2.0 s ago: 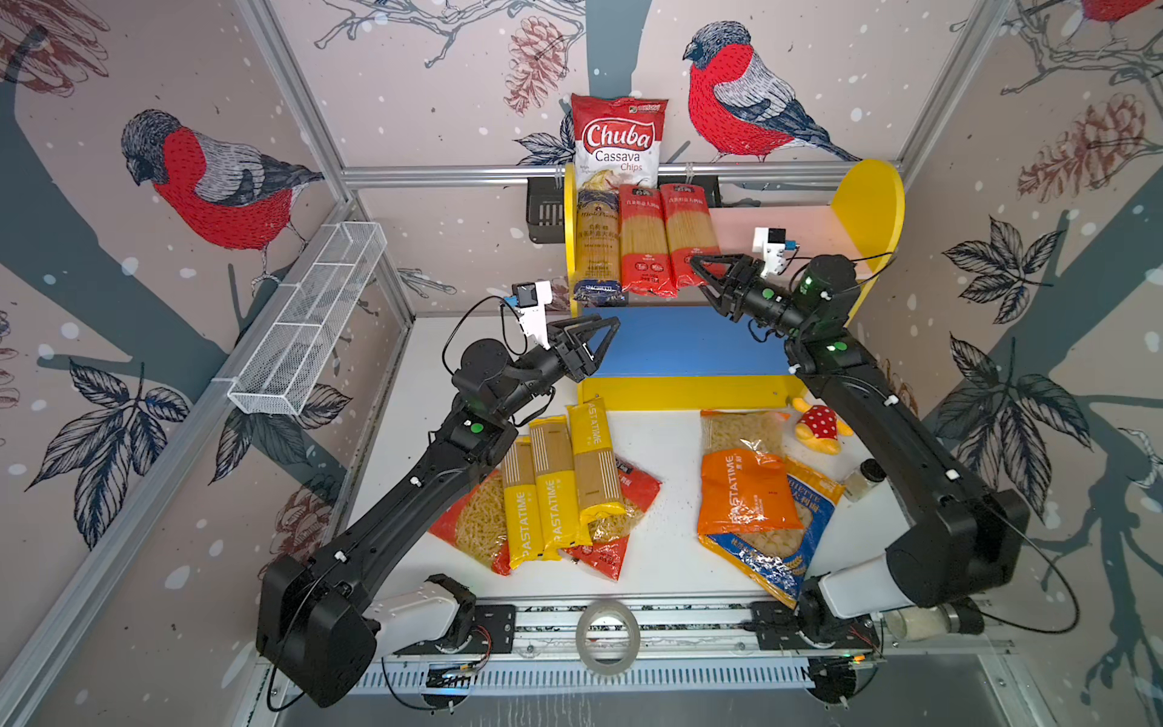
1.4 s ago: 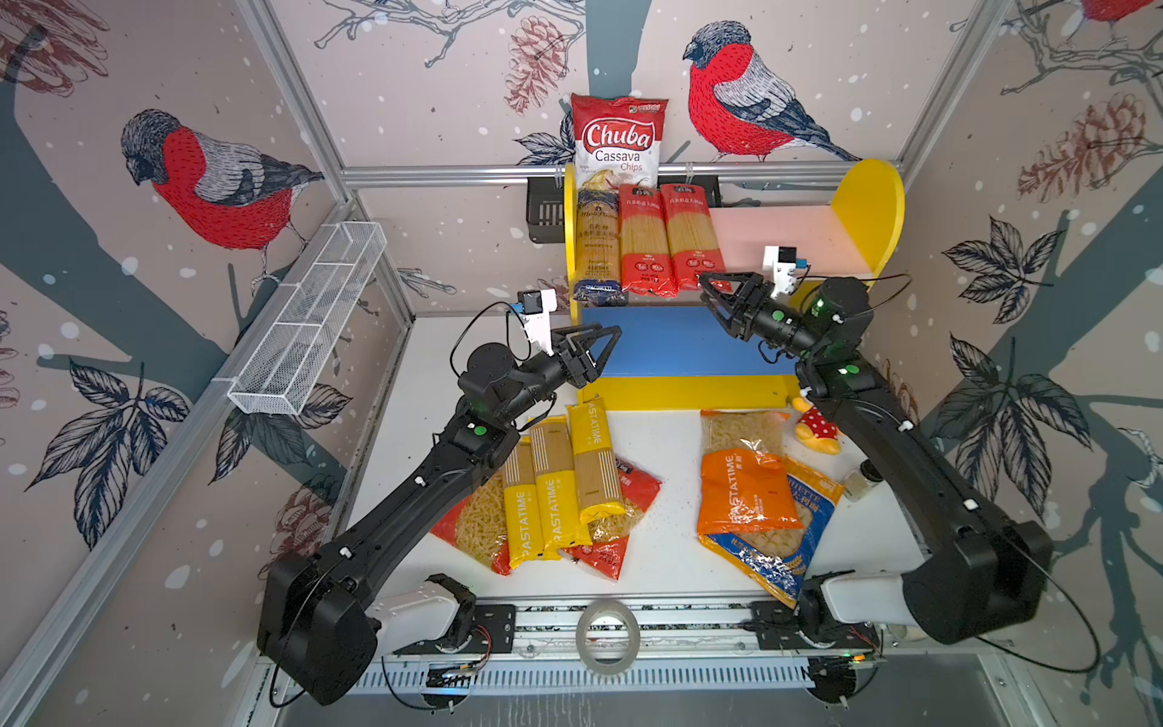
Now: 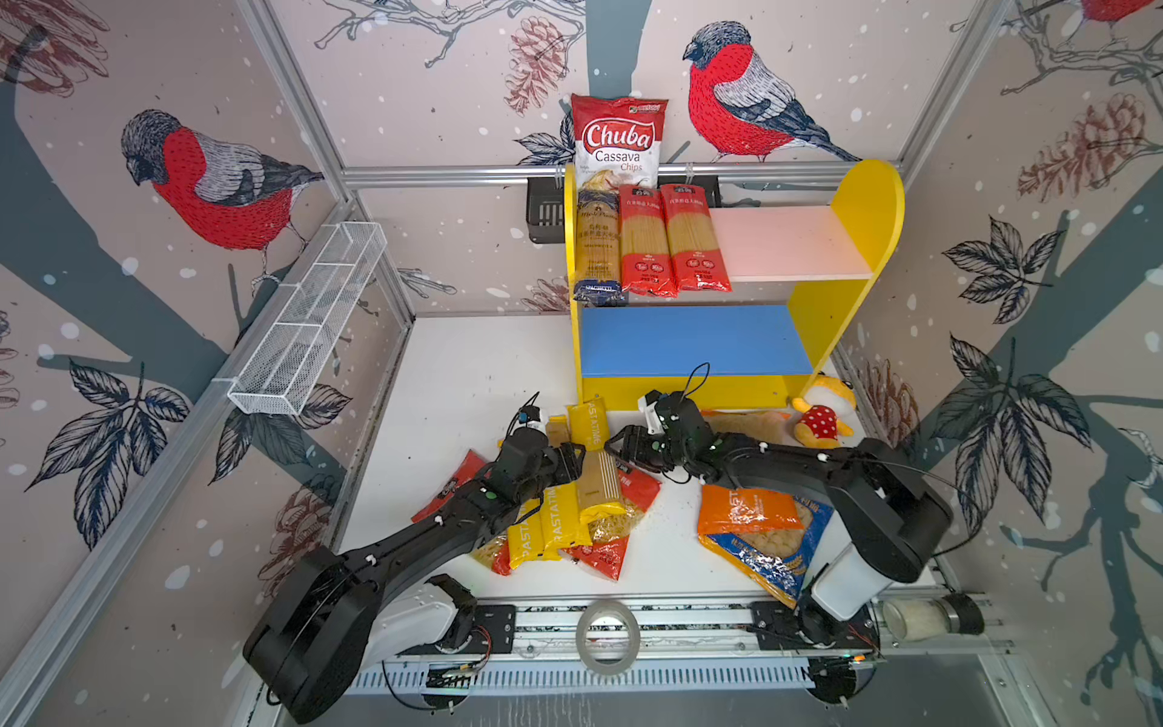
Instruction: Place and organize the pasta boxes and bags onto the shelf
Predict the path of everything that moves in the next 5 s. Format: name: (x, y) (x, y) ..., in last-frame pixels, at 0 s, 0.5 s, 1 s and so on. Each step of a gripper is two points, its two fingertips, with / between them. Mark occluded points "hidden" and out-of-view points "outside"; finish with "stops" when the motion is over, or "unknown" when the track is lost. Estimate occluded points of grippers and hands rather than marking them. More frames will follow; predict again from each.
yellow spaghetti bag: (594, 462) (594, 462) (597, 458) (609, 452) (624, 435) (628, 427) (627, 429) (620, 418) (625, 388) (633, 368) (642, 349)
robot's left gripper: (560, 454)/(584, 448) (565, 465)/(585, 457) (566, 464)/(584, 456) (557, 442)/(583, 433) (580, 405)/(601, 404) (607, 382)/(619, 386) (618, 381)/(622, 383) (617, 371)/(621, 373) (621, 327)/(625, 330) (631, 311)/(635, 314) (635, 301)/(639, 304)
robot's right gripper: (606, 446)/(624, 453) (593, 444)/(609, 451) (592, 442)/(598, 445) (605, 436)/(607, 437) (625, 411)/(626, 412) (632, 414)/(632, 413) (631, 418)/(632, 416) (633, 444)/(635, 434) (642, 470)/(644, 448) (648, 446)/(647, 432) (652, 432)/(651, 426)

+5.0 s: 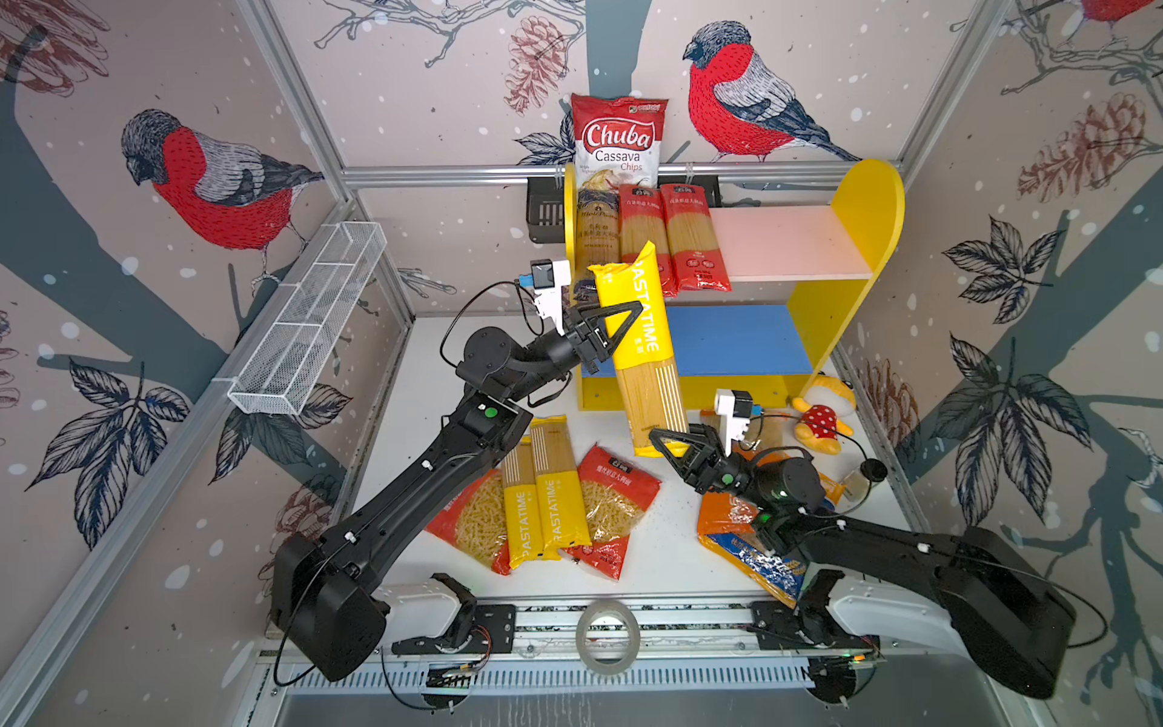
yellow spaghetti bag: (642, 349) (691, 275) (741, 202) (740, 199) (735, 214) (736, 225) (739, 232) stops
robot's left gripper: (635, 301)/(639, 304) (643, 265)/(658, 272) (637, 294)/(652, 300) (617, 335)/(634, 338) (618, 344)/(634, 346) (618, 348)/(634, 349) (618, 351)/(634, 353) (600, 368)/(619, 370) (554, 391)/(582, 388) (521, 455)/(548, 442) (530, 481)/(556, 469)
robot's right gripper: (652, 432)/(651, 426) (677, 377)/(676, 373) (726, 292)/(727, 291) (741, 248)/(742, 253) (748, 255)/(748, 260) (742, 257)/(741, 264) (747, 256)/(746, 267) (748, 286)/(749, 302) (696, 340)/(703, 345) (577, 454)/(592, 456) (559, 483)/(577, 485)

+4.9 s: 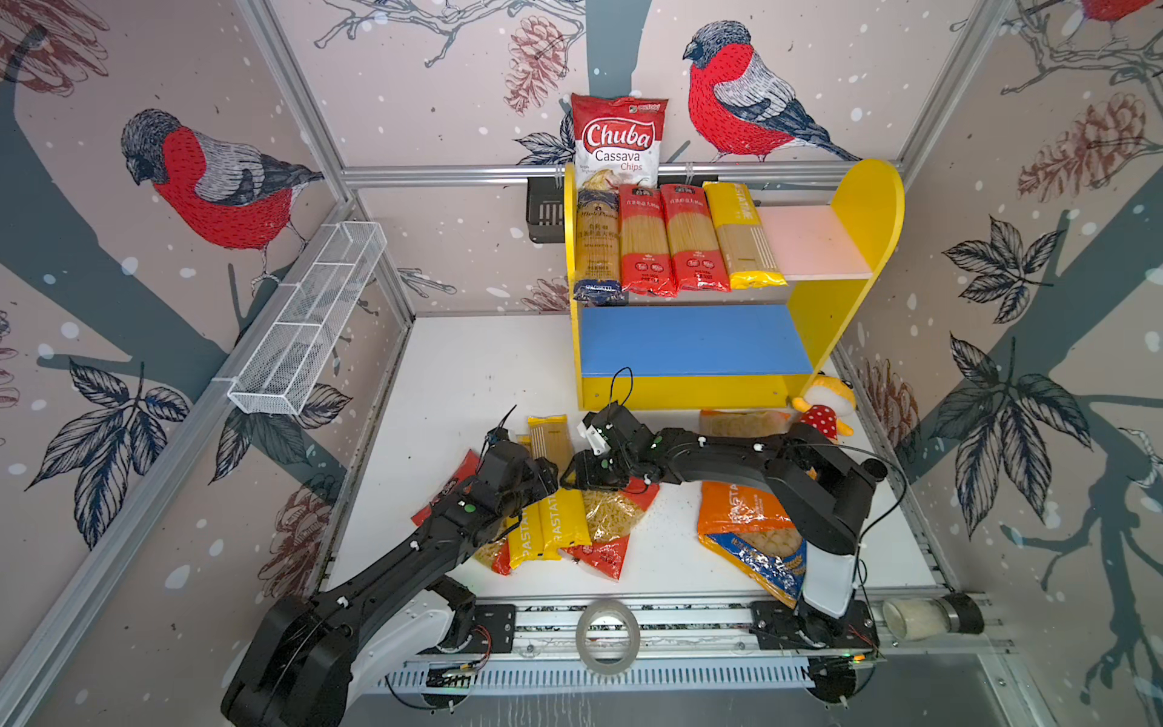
yellow spaghetti bag: (558, 483) (558, 483) (570, 473) (581, 463) (597, 431) (612, 403) (617, 392) (620, 352) (625, 316) (631, 307) (628, 298)
robot's left gripper: (529, 481)/(555, 468) (540, 481)/(553, 474) (542, 479)/(551, 475) (538, 455)/(554, 446) (563, 416)/(582, 413) (606, 390)/(619, 399) (619, 383)/(622, 386) (623, 333)/(627, 337) (629, 302)/(633, 305) (636, 295)/(640, 298) (633, 290)/(639, 294)
robot's right gripper: (561, 483)/(578, 484) (557, 485)/(568, 487) (559, 485)/(563, 487) (583, 466)/(584, 467) (609, 435)/(610, 434) (623, 428)/(623, 427) (630, 423)/(633, 417) (643, 439)/(650, 421) (658, 412)/(656, 398) (662, 390)/(658, 383) (662, 379)/(660, 376)

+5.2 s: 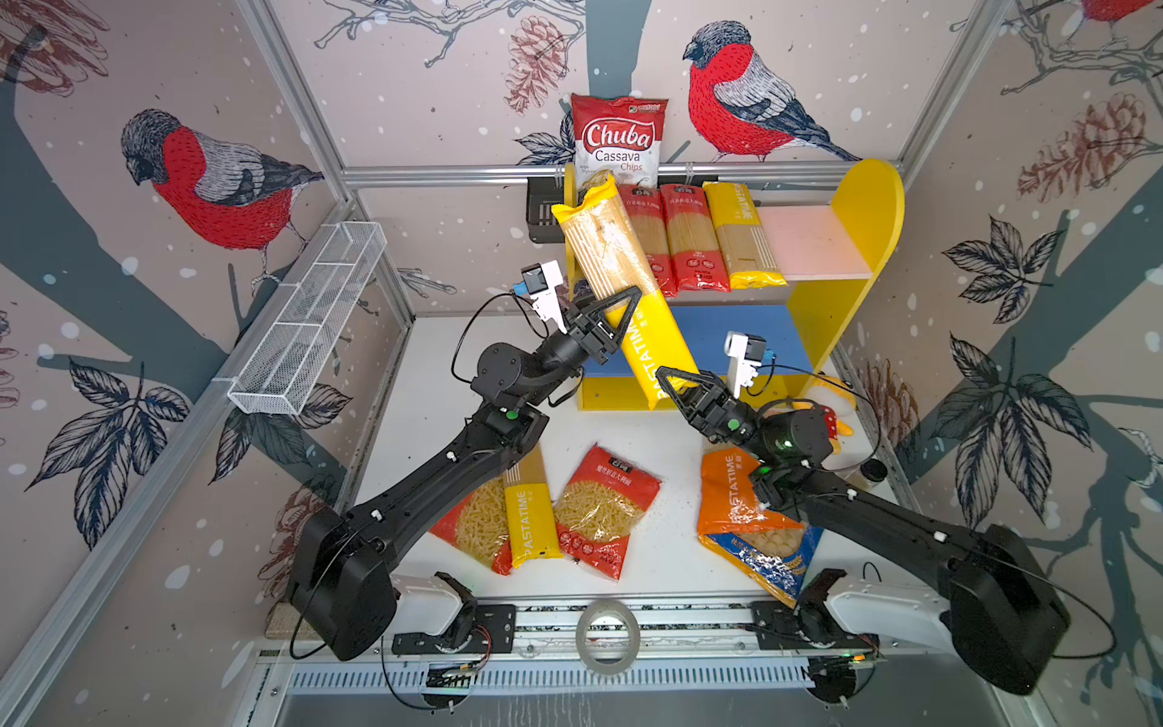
yellow spaghetti bag: (627, 293) (634, 253) (689, 231) (784, 216) (794, 224) stops
robot's left gripper: (631, 285)/(639, 291) (629, 287)/(641, 296) (634, 291)/(647, 300) (621, 320)/(636, 329) (613, 338)/(629, 345) (616, 342)/(631, 348) (610, 345)/(627, 352) (602, 355)/(621, 362) (556, 411)/(583, 409) (510, 468)/(536, 457) (504, 495)/(524, 483)
robot's right gripper: (660, 368)/(659, 365) (687, 316)/(687, 314) (715, 295)/(714, 296) (810, 264)/(807, 268) (816, 261)/(813, 267) (800, 245)/(793, 262) (809, 249)/(799, 272) (793, 278)/(787, 302) (674, 389)/(685, 405) (563, 452)/(580, 457) (530, 481)/(547, 484)

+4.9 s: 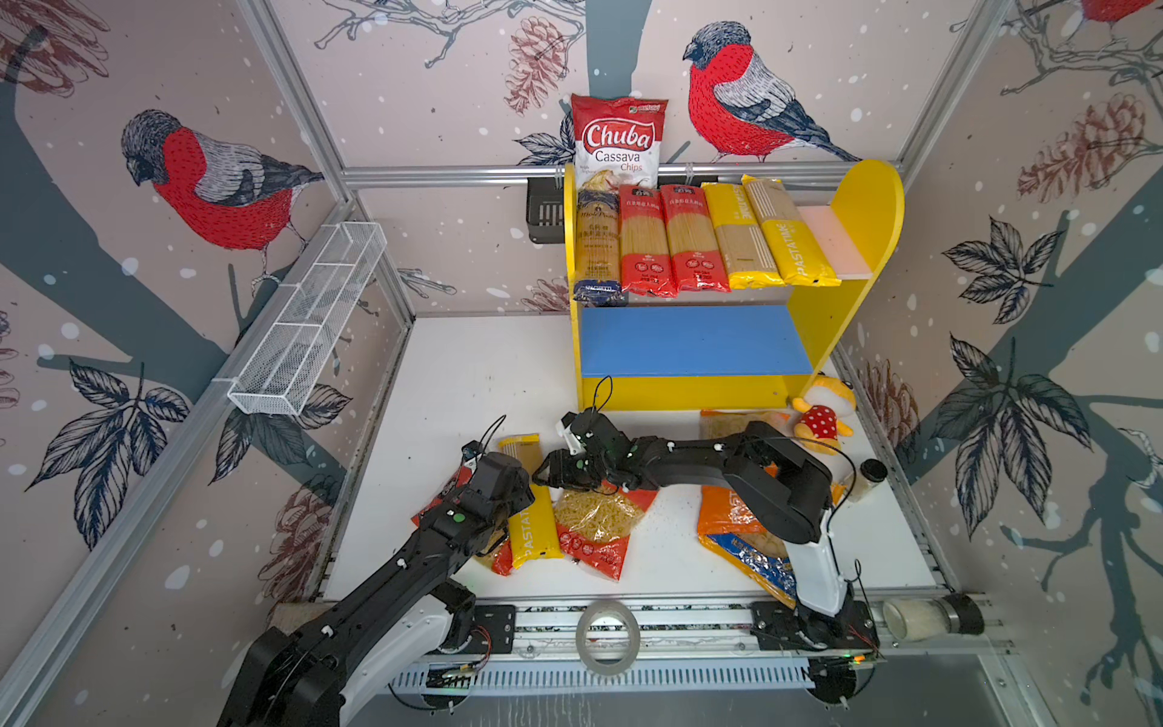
yellow spaghetti bag: (529, 498) (534, 494) (541, 476) (589, 454) (618, 432) (634, 418) (631, 429) (633, 407) (645, 359) (656, 328) (661, 324)
robot's left gripper: (501, 495)/(525, 481) (517, 492)/(526, 486) (518, 466)/(528, 460) (534, 425)/(557, 419) (581, 400)/(601, 404) (614, 396)/(628, 407) (630, 398)/(636, 404) (635, 386)/(641, 391) (646, 317)/(652, 323) (652, 296)/(657, 300) (658, 295)/(662, 299)
robot's right gripper: (533, 478)/(549, 481) (531, 481)/(538, 483) (540, 460)/(544, 460) (589, 436)/(592, 437) (631, 412)/(634, 411) (641, 413)/(643, 411) (638, 424)/(639, 420) (642, 432)/(647, 416) (670, 428)/(676, 414) (681, 408)/(680, 396) (686, 388)/(684, 383)

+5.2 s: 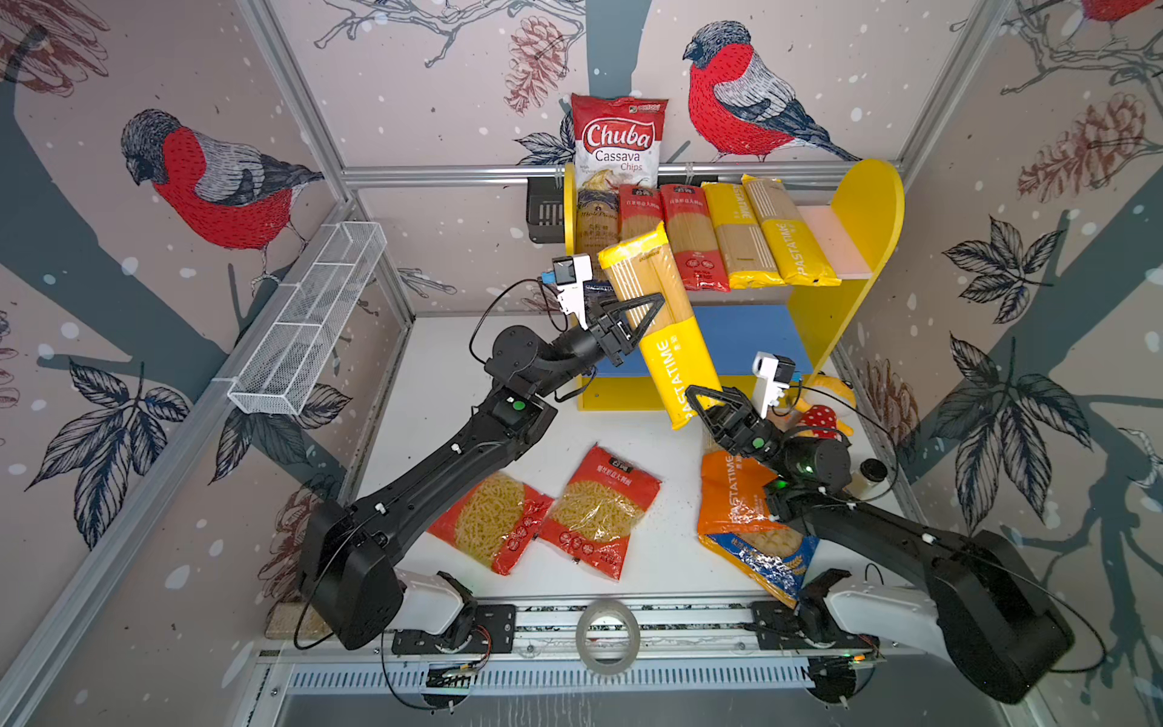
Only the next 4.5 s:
yellow spaghetti bag: (661, 324) (686, 266) (746, 233) (830, 214) (837, 221) (831, 228) stops
robot's left gripper: (657, 294)/(661, 296) (648, 289)/(661, 300) (636, 330)/(651, 340) (636, 358)/(651, 365) (637, 365)/(651, 372) (640, 365)/(655, 372) (638, 368)/(653, 376) (637, 370)/(652, 377) (639, 379)/(655, 388) (646, 400)/(665, 411)
robot's right gripper: (688, 387)/(687, 384) (701, 350)/(699, 345) (780, 249)/(780, 251) (856, 242)/(854, 249) (852, 239)/(849, 251) (853, 259)/(849, 277) (850, 262)/(849, 269) (851, 261)/(850, 281) (828, 293)/(829, 313) (748, 361)/(755, 378)

